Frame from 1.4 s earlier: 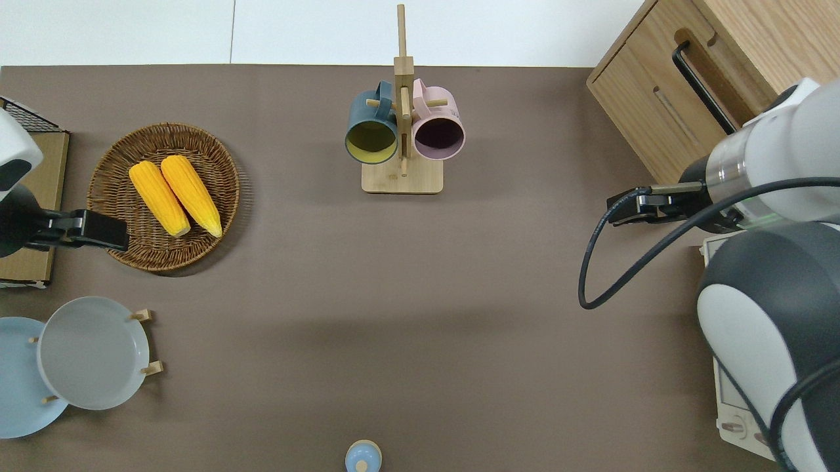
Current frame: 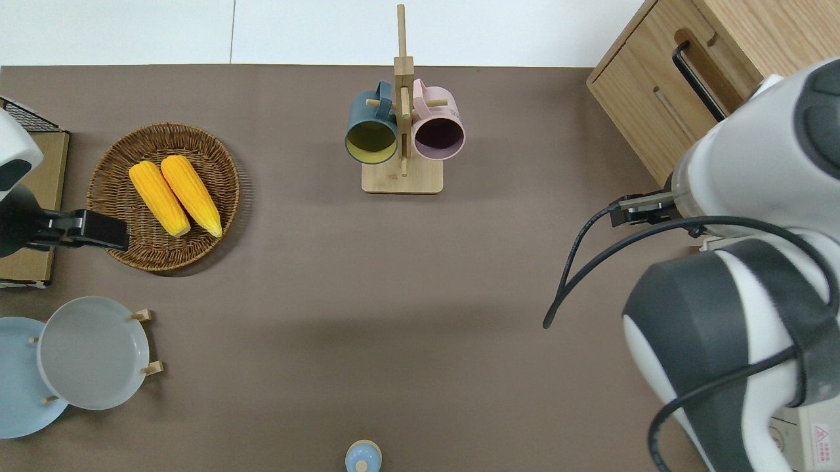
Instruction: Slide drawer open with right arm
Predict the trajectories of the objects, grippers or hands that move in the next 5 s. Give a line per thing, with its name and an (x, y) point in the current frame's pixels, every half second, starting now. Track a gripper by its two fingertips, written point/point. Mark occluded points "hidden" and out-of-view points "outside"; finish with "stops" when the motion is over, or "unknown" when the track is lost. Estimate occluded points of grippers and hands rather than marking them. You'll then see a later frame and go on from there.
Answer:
wooden drawer with black handle: (785, 55) (785, 55) (785, 55) (785, 55) (785, 55) (785, 55) (785, 55) (785, 55) (785, 55) (768, 65) (751, 75)
robot's right gripper: (717, 203)/(640, 215) (710, 173)/(635, 199) (705, 129)/(643, 166) (703, 97)/(657, 136) (711, 77)/(673, 112) (723, 70)/(686, 101) (728, 69)/(692, 97) (728, 70)/(708, 86) (722, 74)/(715, 80) (717, 75)/(710, 81) (688, 92)/(682, 97)

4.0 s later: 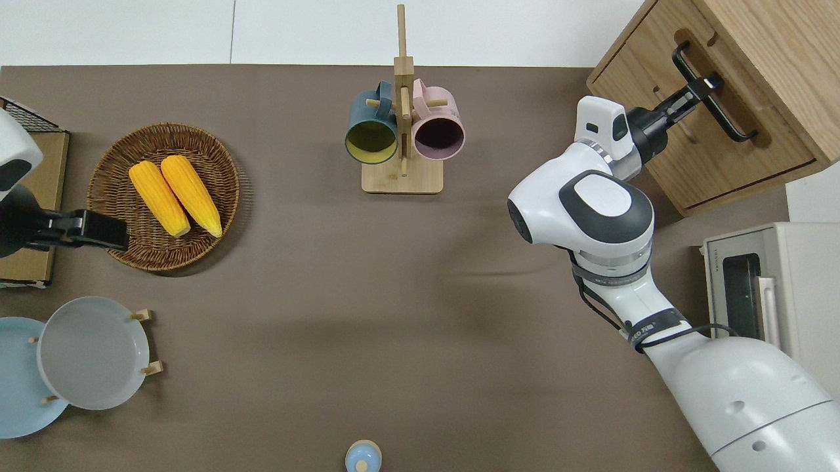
wooden drawer with black handle: (785, 55) (768, 65) (751, 75) (720, 93) (679, 118) (664, 126) (651, 134) stops
small green packet: hidden hidden (713, 114) (688, 131) (647, 159) (631, 169) (617, 178) stops
robot's right gripper: (722, 74)/(715, 80) (717, 75)/(710, 81) (688, 92)/(682, 97) (655, 113)/(649, 117) (606, 143)/(601, 147) (572, 164)/(568, 167) (569, 165)/(564, 169) (565, 161)/(548, 176) (555, 169)/(533, 187) (532, 188)/(502, 206) (539, 207)/(487, 222)

